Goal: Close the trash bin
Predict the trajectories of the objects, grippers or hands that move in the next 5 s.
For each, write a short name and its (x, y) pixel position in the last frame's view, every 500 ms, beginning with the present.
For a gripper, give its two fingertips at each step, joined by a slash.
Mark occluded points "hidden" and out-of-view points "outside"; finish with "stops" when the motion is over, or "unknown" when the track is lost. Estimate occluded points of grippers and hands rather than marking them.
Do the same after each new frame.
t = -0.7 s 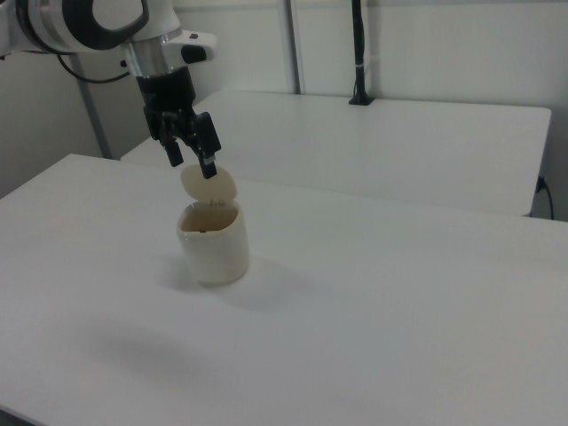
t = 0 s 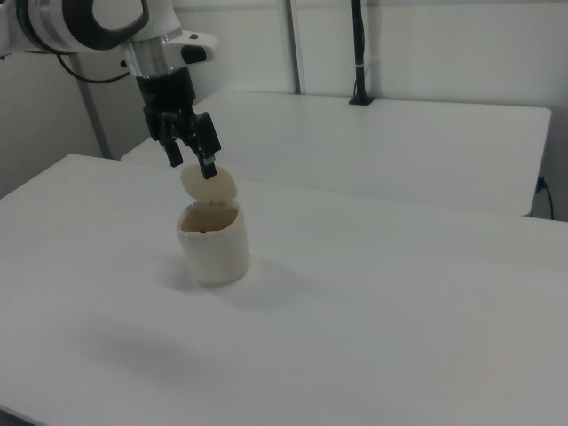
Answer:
cream trash bin lid: (209, 184) (209, 184) (209, 184) (209, 184) (209, 184) (209, 184) (209, 184) (209, 184) (209, 192) (209, 203) (209, 215)
gripper: (211, 176)/(180, 165) (211, 177)/(176, 169) (210, 179)/(178, 173) (198, 183)/(198, 183) (203, 175)/(202, 175) (206, 146)/(206, 146) (206, 138)/(206, 138) (204, 151)/(203, 151) (201, 185)/(201, 185) (208, 215)/(208, 215) (210, 222)/(210, 222)

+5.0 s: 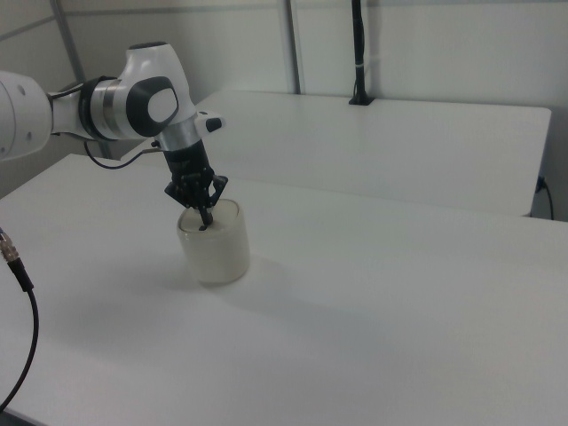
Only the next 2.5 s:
gripper: (210, 222)/(210, 222) (215, 202)/(213, 202) (220, 182)/(215, 182) (216, 177)/(209, 176) (220, 173)/(190, 168) (224, 171)/(186, 165)

